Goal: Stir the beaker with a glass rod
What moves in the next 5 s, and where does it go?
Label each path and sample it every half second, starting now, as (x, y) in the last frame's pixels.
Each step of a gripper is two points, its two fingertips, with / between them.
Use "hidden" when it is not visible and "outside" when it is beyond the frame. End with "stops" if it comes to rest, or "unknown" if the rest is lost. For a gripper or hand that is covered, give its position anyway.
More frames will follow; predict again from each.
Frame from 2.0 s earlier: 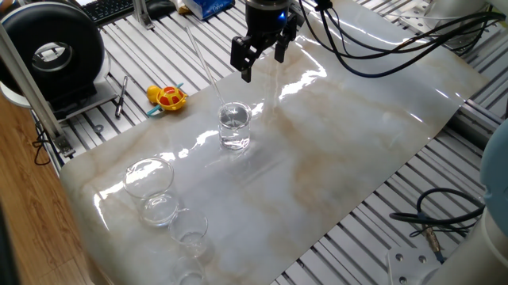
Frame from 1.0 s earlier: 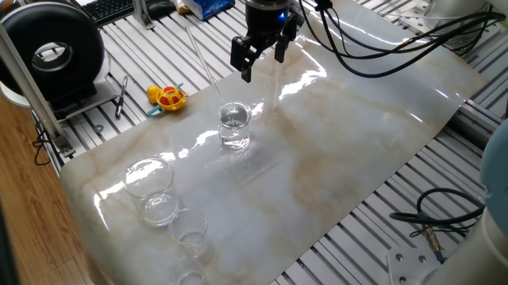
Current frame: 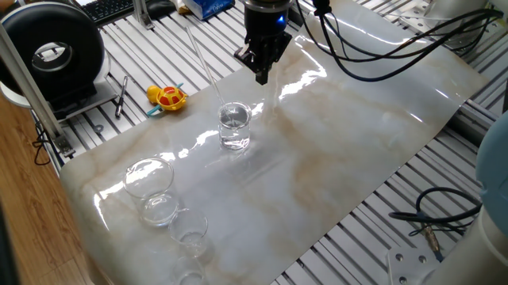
gripper: (258, 83)/(259, 82) (256, 81)/(256, 81) (256, 80)/(257, 79) (245, 75)/(245, 75) (254, 66)/(254, 66) (253, 62)/(253, 62) (243, 51)/(243, 51) (234, 46)/(234, 45) (229, 40)/(229, 39) (215, 37)/(216, 37) (221, 37)/(221, 36)

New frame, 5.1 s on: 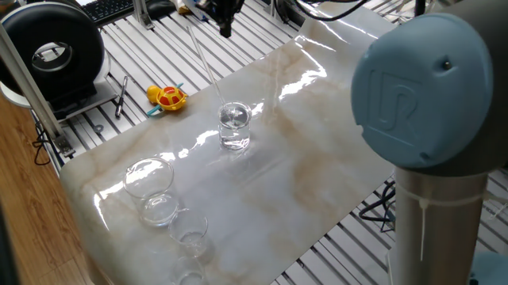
gripper: (223, 36)/(224, 36) (230, 35)/(230, 35) (226, 33)/(227, 32) (213, 31)/(221, 26) (207, 31)/(222, 23) (203, 31)/(218, 24) (193, 30)/(212, 24) (181, 33)/(199, 26) (181, 34)/(199, 26) (185, 39)/(202, 31) (186, 42)/(202, 35)

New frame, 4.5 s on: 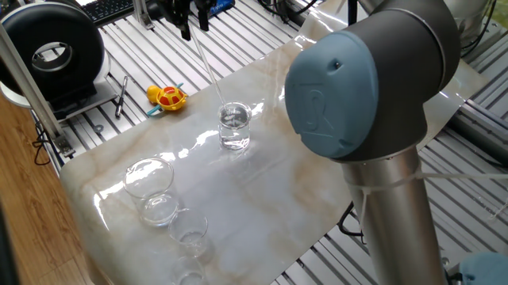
gripper: (185, 39)/(202, 31) (186, 42)/(202, 35) (181, 43)/(198, 36) (179, 42)/(196, 34) (182, 43)/(196, 36) (186, 44)/(197, 38) (190, 42)/(196, 39) (191, 41)/(196, 39) (195, 39)/(195, 38) (194, 36)/(195, 36) (196, 31)/(196, 31)

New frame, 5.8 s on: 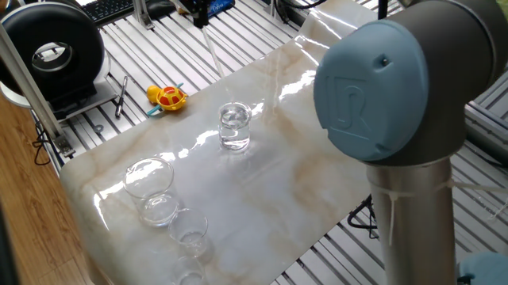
glass stirring rod: (221, 72) (218, 74) (215, 73) (213, 73) (212, 73) (211, 75) (210, 76) (212, 78) (220, 79) stops
gripper: (199, 26)/(199, 26) (196, 28)/(196, 28) (194, 26)/(195, 26) (197, 27)/(197, 27) (193, 23)/(193, 23) (194, 26)/(195, 26) (190, 27)/(190, 27) (195, 31)/(195, 30) (203, 32)/(204, 31) stops

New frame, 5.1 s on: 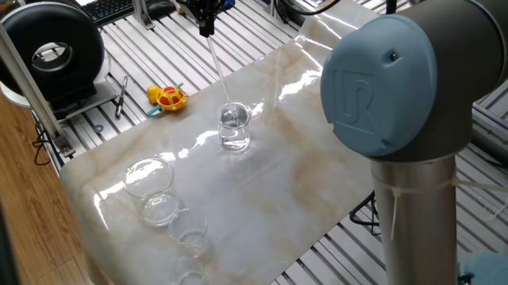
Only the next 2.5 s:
gripper: (204, 35)/(204, 35) (202, 36)/(202, 35) (197, 38)/(205, 34) (195, 38)/(207, 32) (202, 32)/(211, 28) (216, 21)/(216, 21)

